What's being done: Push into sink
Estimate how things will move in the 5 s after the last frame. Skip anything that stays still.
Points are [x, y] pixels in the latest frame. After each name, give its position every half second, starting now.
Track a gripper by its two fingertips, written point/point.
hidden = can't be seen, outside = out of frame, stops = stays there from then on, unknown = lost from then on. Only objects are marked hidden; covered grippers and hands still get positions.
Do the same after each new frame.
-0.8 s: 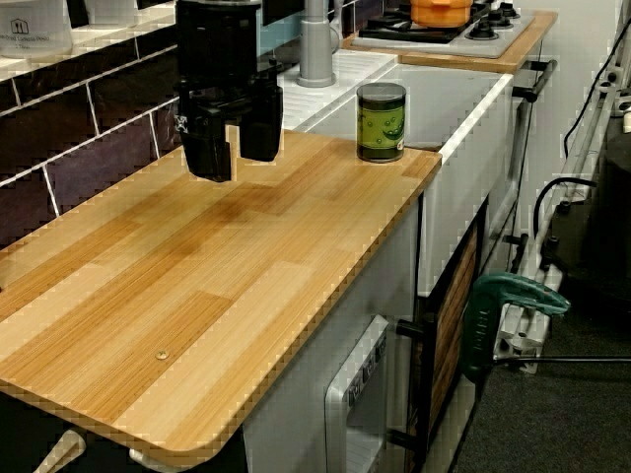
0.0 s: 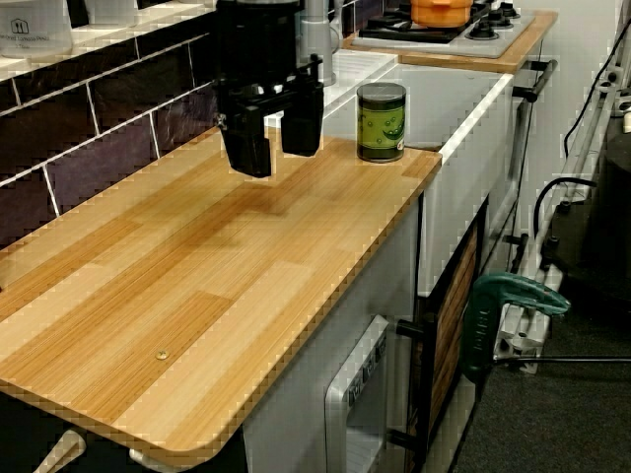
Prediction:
black robot gripper: [257, 173]/[299, 153] [299, 168]/[340, 150] [323, 160]/[361, 144] [339, 153]/[375, 139] [343, 152]/[376, 142] [347, 150]/[377, 142] [349, 139]/[377, 133] [351, 129]/[378, 124] [357, 121]/[385, 115] [364, 112]/[394, 107] [369, 107]/[399, 101]

